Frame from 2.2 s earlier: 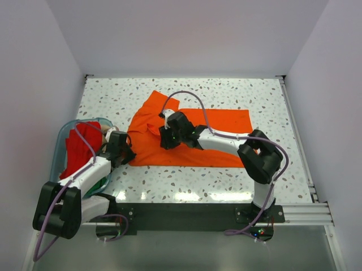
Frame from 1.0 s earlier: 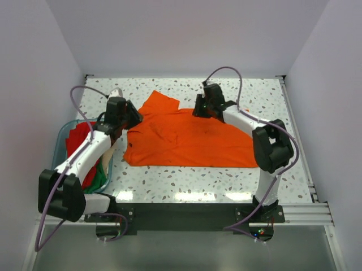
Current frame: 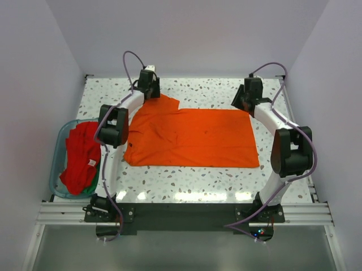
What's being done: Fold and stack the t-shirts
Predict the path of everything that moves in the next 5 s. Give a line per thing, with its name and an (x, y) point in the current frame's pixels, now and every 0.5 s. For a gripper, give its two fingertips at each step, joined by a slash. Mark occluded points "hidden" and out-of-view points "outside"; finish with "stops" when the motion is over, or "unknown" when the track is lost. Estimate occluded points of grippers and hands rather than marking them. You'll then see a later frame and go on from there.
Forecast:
orange t-shirt: (188, 134) (188, 134) (188, 134) (188, 134) (188, 133) (188, 130) (188, 130) (189, 135) (189, 139) (190, 141) (190, 142)
robot's left gripper: (148, 93)/(157, 93) (154, 92)/(156, 92) (156, 91)/(156, 91) (157, 88)/(157, 88) (157, 87)/(157, 87) (155, 79)/(155, 79) (151, 80)/(151, 80) (145, 96)/(145, 96) (141, 115)/(141, 115) (139, 123)/(139, 123) (137, 132)/(137, 132)
robot's right gripper: (234, 103)/(238, 105) (242, 107)/(247, 110) (244, 109)/(248, 112) (245, 108)/(249, 110) (247, 110)/(247, 110) (248, 107)/(248, 107) (252, 110)/(252, 110) (254, 122)/(254, 122) (255, 131)/(255, 131) (255, 134)/(255, 134) (254, 138)/(254, 138)

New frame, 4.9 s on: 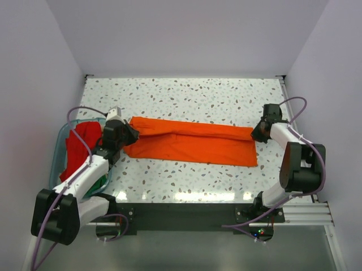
robot's left gripper: (138, 132)/(138, 132) (137, 138)/(137, 138) (134, 143)/(140, 141) (138, 131)/(143, 128) (146, 136)/(150, 134) (154, 140)/(158, 138) (147, 129)/(152, 127) (148, 137)/(153, 135) (153, 137)/(158, 135) (144, 139)/(150, 137) (136, 145)/(143, 142)
robot's right gripper: (254, 139)/(254, 139) (254, 138)/(255, 138) (251, 133)/(254, 136) (228, 132)/(231, 133) (228, 141)/(232, 142) (229, 140)/(232, 142) (230, 139)/(234, 141) (231, 140)/(235, 141) (231, 139)/(234, 141) (218, 137)/(222, 138) (176, 126)/(180, 125)

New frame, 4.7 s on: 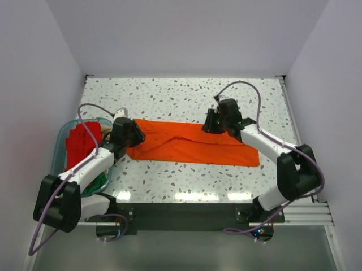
orange t-shirt: (192, 143) (192, 143) (192, 143) (192, 143) (192, 143) (192, 143) (192, 143) (193, 143) (194, 142) (193, 136) (190, 131)
robot's left gripper: (138, 138)/(144, 135) (137, 146)/(144, 142) (142, 146)/(146, 145) (145, 146)/(145, 146) (144, 148)/(144, 147) (144, 148)/(144, 148) (141, 147)/(146, 145) (144, 141)/(150, 139) (153, 146)/(153, 146) (150, 135)/(150, 134) (149, 109)/(150, 109)
robot's right gripper: (202, 129)/(207, 129) (170, 126)/(174, 125) (162, 127)/(167, 126) (162, 131)/(165, 130) (169, 134)/(169, 134) (172, 138)/(172, 138) (173, 142)/(174, 141) (174, 148)/(177, 147) (192, 133)/(199, 132) (224, 138)/(230, 139) (216, 146)/(222, 147)

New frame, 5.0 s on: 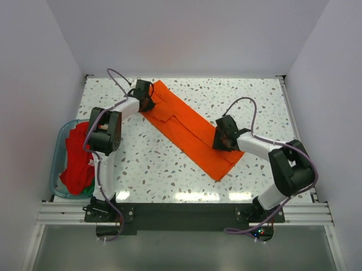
orange t-shirt: (190, 131) (184, 129) (181, 128) (181, 128) (181, 128) (181, 128) (181, 128) (181, 133) (180, 130) (179, 121) (179, 116)
robot's left gripper: (150, 108)/(151, 107) (160, 94)/(170, 91) (166, 92)/(177, 89) (159, 99)/(166, 96) (151, 163)/(158, 161) (161, 176)/(168, 174) (168, 178)/(169, 178) (167, 184)/(167, 184) (168, 179)/(168, 179) (165, 146)/(165, 146) (164, 122)/(164, 122)
robot's right gripper: (214, 147)/(221, 148) (186, 160)/(192, 161) (181, 157)/(188, 158) (198, 157)/(207, 157) (208, 167)/(215, 167) (206, 171)/(213, 171) (206, 170)/(210, 170) (210, 176)/(210, 176) (208, 174)/(208, 174) (193, 141)/(193, 141) (194, 117)/(194, 117)

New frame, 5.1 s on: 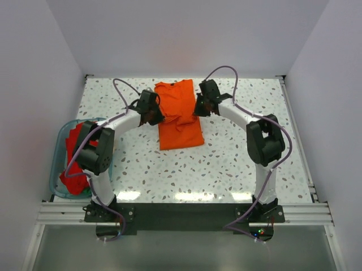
orange t-shirt: (179, 115) (179, 114) (179, 114) (179, 114) (179, 114) (179, 114) (180, 113) (181, 124) (182, 136) (183, 146) (183, 146)
robot's left gripper: (164, 120)/(164, 120) (160, 119)/(160, 119) (159, 119)/(159, 119) (154, 114)/(160, 110) (169, 123)/(170, 123) (161, 113)/(161, 113) (161, 114)/(162, 113) (163, 127)/(163, 127) (156, 141)/(157, 140) (151, 139)/(155, 137) (152, 165)/(157, 164)
robot's right gripper: (194, 114)/(194, 114) (197, 114)/(197, 114) (197, 112)/(198, 113) (198, 109)/(207, 112) (183, 116)/(188, 117) (188, 111)/(194, 112) (189, 113)/(194, 114) (189, 126)/(194, 127) (190, 145)/(196, 147) (204, 147)/(210, 149) (203, 174)/(209, 175)

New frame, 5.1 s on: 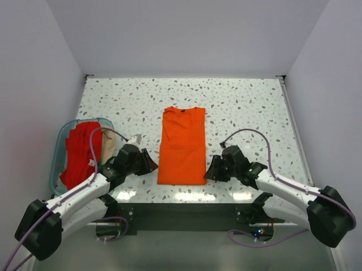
orange t-shirt: (183, 146) (183, 146) (183, 148) (183, 149) (183, 151) (185, 148) (185, 140) (185, 133) (181, 129) stops
robot's left gripper: (152, 167)/(157, 166) (154, 179)/(160, 178) (157, 181)/(162, 180) (161, 182)/(161, 182) (164, 188)/(164, 188) (170, 173)/(170, 173) (170, 149)/(170, 149) (166, 121)/(166, 121) (159, 117)/(159, 117) (153, 103)/(154, 103) (170, 119)/(170, 119)
robot's right gripper: (204, 177)/(210, 178) (206, 182)/(210, 183) (204, 183)/(209, 185) (204, 183)/(206, 184) (208, 185)/(208, 185) (209, 172)/(209, 172) (204, 143)/(204, 143) (196, 112)/(196, 112) (193, 107)/(194, 107) (198, 106)/(202, 108) (180, 118)/(182, 118)

